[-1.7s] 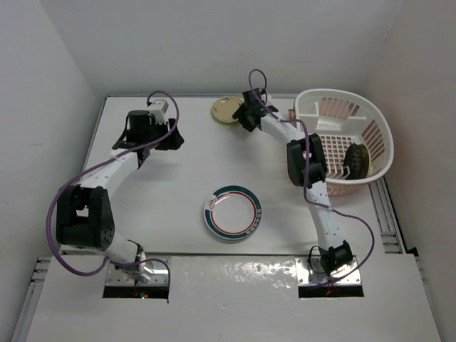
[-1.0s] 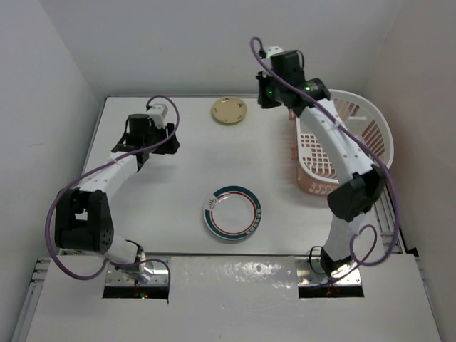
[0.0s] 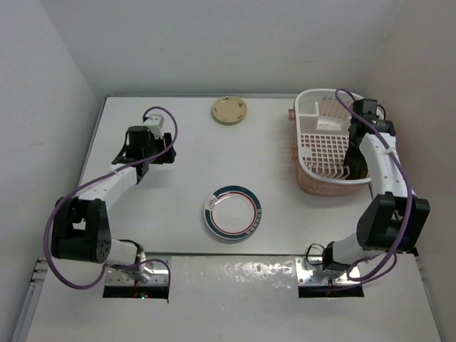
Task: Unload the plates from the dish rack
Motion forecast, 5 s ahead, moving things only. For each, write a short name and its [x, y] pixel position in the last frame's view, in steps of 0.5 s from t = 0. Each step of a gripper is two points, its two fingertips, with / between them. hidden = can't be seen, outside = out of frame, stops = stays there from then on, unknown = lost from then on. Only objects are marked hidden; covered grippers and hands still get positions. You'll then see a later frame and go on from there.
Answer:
small black plate: [353, 162] [353, 162] [353, 162] [352, 159] [347, 149] [329, 115] [275, 71] [219, 71] [222, 87] [225, 101] [227, 107]
robot's right gripper: [359, 161]/[364, 162] [359, 161]/[363, 161] [362, 160]/[365, 160] [362, 161]/[362, 161] [362, 152]/[362, 152] [361, 115]/[362, 115] [301, 77]/[301, 77] [231, 82]/[231, 82] [230, 102]/[230, 102] [231, 112]/[231, 112] [231, 111]/[233, 120]

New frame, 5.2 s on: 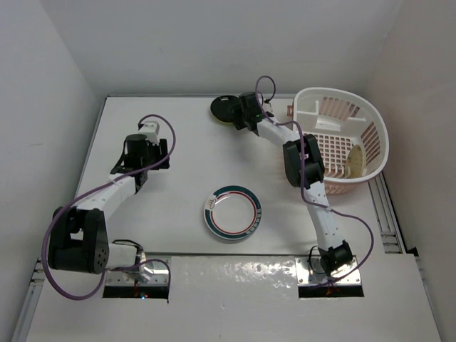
small cream patterned plate: [355, 162] [355, 162] [355, 162] hidden [355, 162] [355, 162] [355, 162] [355, 162] [356, 163] [356, 158] [345, 105]
robot's left gripper: [154, 156]/[168, 157] [154, 155]/[168, 156] [154, 155]/[168, 155] [154, 154]/[168, 155] [155, 155]/[169, 156] [155, 155]/[169, 156] [156, 154]/[169, 156] [155, 153]/[170, 164] [154, 163]/[169, 173] [155, 161]/[170, 170] [156, 159]/[171, 168]
robot's right gripper: [230, 111]/[233, 120] [227, 108]/[234, 119] [219, 112]/[229, 119] [276, 111]/[281, 110] [335, 138]/[352, 139] [363, 166]/[376, 167] [362, 161]/[368, 161] [366, 160]/[366, 160] [370, 160]/[370, 160] [369, 156]/[369, 156] [376, 134]/[376, 134]

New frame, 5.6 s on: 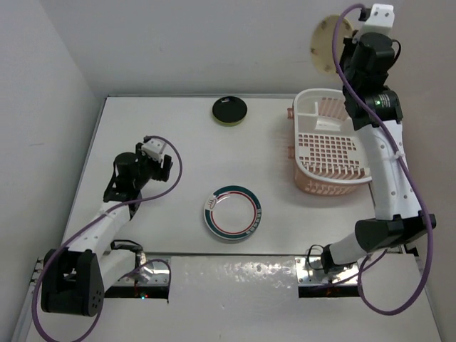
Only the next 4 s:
small cream patterned plate: [333, 46] [226, 75] [219, 88] [226, 101] [228, 108] stops
robot's left gripper: [157, 155]/[172, 162] [164, 155]/[178, 163] [165, 155]/[180, 162] [164, 155]/[178, 162] [163, 155]/[177, 162] [162, 155]/[177, 162] [161, 155]/[176, 161] [154, 150]/[170, 155] [144, 149]/[162, 151]
robot's right gripper: [354, 53]/[354, 53] [246, 77]/[246, 77] [234, 93]/[234, 93] [236, 110]/[236, 110] [234, 111]/[238, 117] [230, 111]/[240, 124] [219, 110]/[239, 118] [292, 124]/[319, 116] [349, 130]/[378, 140]

